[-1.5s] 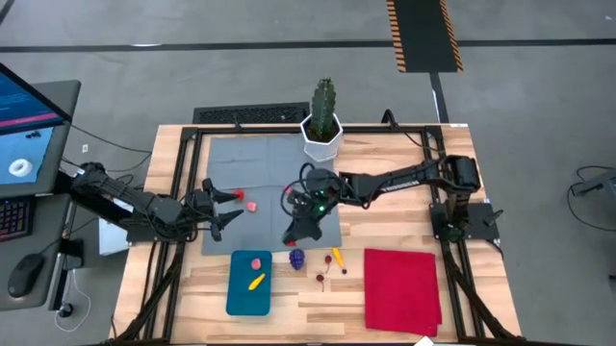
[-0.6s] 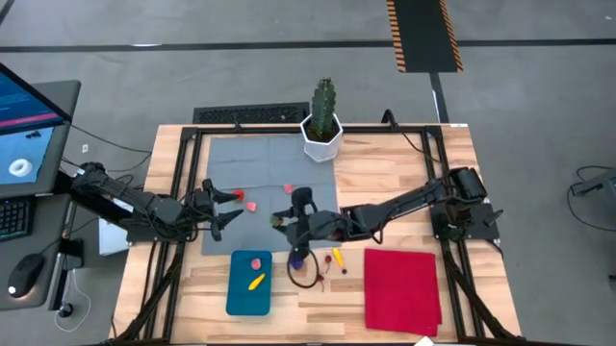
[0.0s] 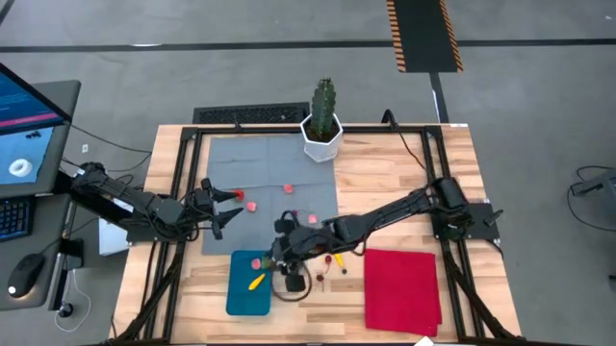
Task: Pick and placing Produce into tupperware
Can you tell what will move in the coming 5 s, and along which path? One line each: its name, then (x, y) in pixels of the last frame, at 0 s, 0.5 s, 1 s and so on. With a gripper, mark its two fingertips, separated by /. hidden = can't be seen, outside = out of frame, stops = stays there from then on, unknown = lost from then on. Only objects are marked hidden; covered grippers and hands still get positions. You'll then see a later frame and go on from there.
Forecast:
toy strawberry: (268, 260) hidden hidden hidden (265, 298) stops
robot's left gripper: (240, 195)/(243, 208) (240, 195)/(243, 208) (240, 195)/(243, 208) (240, 195)/(243, 208) (240, 195)/(243, 208) (240, 196)/(244, 209) (241, 199)/(244, 212) (242, 200)/(243, 213) (241, 196)/(243, 207) (257, 205)/(258, 218) (287, 213)/(288, 228)
robot's right gripper: (265, 269)/(263, 257) (255, 287)/(253, 275) (250, 291)/(248, 276) (250, 287)/(245, 267) (269, 264)/(264, 243) (314, 253)/(310, 228) (350, 245)/(350, 224) (353, 248)/(353, 230) (340, 251)/(342, 234) (333, 253)/(332, 236) (360, 250)/(358, 233)

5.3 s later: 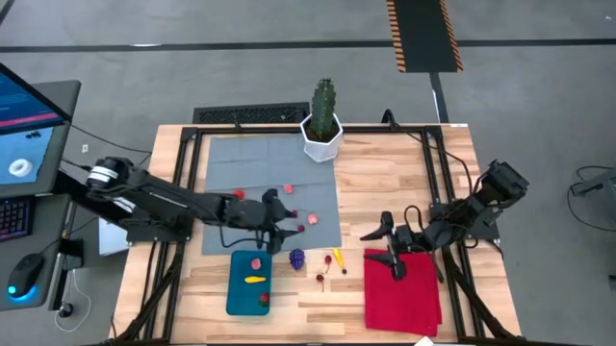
purple toy grapes: (297, 259) (297, 259) (297, 259) (297, 259) (297, 259) (297, 259) hidden hidden hidden (297, 259) (304, 279)
robot's left gripper: (298, 217)/(299, 231) (305, 224)/(306, 239) (302, 230)/(304, 245) (306, 230)/(307, 245) (302, 238)/(302, 253) (293, 240)/(293, 256) (293, 246)/(290, 261) (307, 245)/(310, 261) (292, 250)/(302, 259) (291, 243)/(303, 249) (295, 256)/(308, 259)
robot's right gripper: (364, 256)/(360, 239) (367, 262)/(362, 244) (366, 261)/(362, 244) (366, 261)/(362, 244) (366, 261)/(362, 244) (366, 261)/(362, 244) (366, 262)/(362, 244) (366, 262)/(362, 244) (365, 266)/(360, 248) (367, 270)/(361, 252) (375, 282)/(367, 264)

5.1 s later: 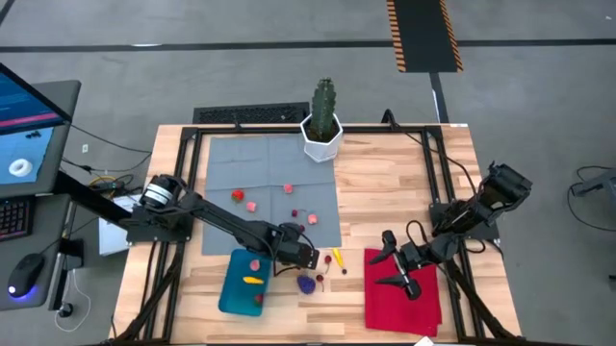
toy strawberry: (259, 299) (250, 282) (263, 269) (263, 268) (261, 269) (255, 275) stops
yellow toy banana: (253, 281) (249, 270) (255, 265) (255, 265) (254, 267) (247, 272) stops
robot's left gripper: (295, 257)/(308, 261) (303, 261)/(314, 265) (298, 253)/(310, 258) (267, 227)/(279, 233) (242, 231)/(255, 237) (220, 236)/(233, 242) (228, 224)/(240, 232) (248, 208)/(256, 220) (246, 198)/(254, 210) stops

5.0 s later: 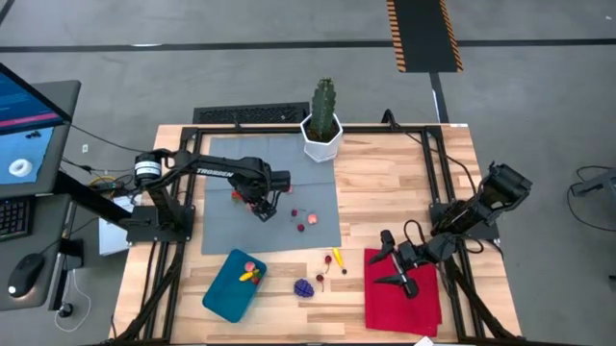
pink toy peach: (251, 207) hidden hidden hidden (280, 197) (269, 214) (260, 214) (251, 214) (245, 231) (239, 252) (235, 268)
robot's left gripper: (246, 200)/(254, 210) (245, 202)/(253, 212) (245, 205)/(250, 211) (244, 206)/(247, 211) (276, 198)/(279, 202) (268, 214)/(269, 220) (252, 236)/(251, 242) (251, 215)/(252, 221) (245, 191)/(247, 196) (245, 235)/(245, 241) (234, 266)/(234, 271)
robot's right gripper: (373, 282)/(365, 264) (373, 282)/(365, 264) (373, 282)/(365, 264) (373, 282)/(365, 264) (372, 282)/(365, 264) (372, 281)/(365, 264) (369, 277)/(362, 260) (364, 275)/(359, 257) (358, 272)/(353, 254) stops

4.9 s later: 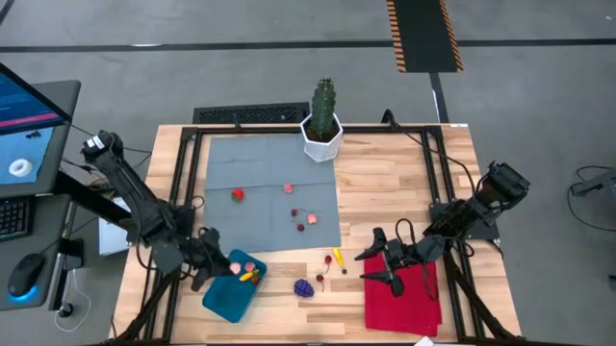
pink toy peach: (235, 268) (235, 269) (231, 274) (228, 278) (225, 283) stops
robot's left gripper: (235, 268)/(234, 272) (234, 270)/(235, 275) (241, 265)/(240, 279) (234, 228)/(230, 246) (246, 210)/(242, 227) (260, 206)/(256, 222) stops
robot's right gripper: (360, 276)/(355, 259) (359, 277)/(354, 259) (358, 274)/(353, 256) (354, 258)/(347, 240) (344, 223)/(338, 206) (337, 230)/(332, 212) (343, 247)/(339, 232) (341, 246)/(348, 236) (333, 254)/(343, 243) (335, 264)/(346, 251) (337, 261)/(345, 251)

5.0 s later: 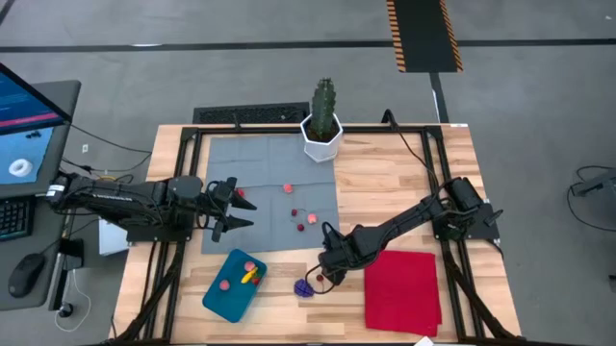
yellow toy banana: hidden hidden hidden hidden hidden (347, 226) (353, 246) (358, 266) (333, 262) (293, 237) (279, 223)
robot's right gripper: (337, 261)/(345, 251) (334, 262)/(341, 253) (335, 264)/(341, 256) (335, 254)/(337, 250) (335, 225)/(338, 220) (347, 226)/(348, 222) (351, 247)/(349, 242) (362, 273)/(358, 269) (333, 266)/(330, 262) (292, 239)/(291, 235) (276, 226)/(275, 221)

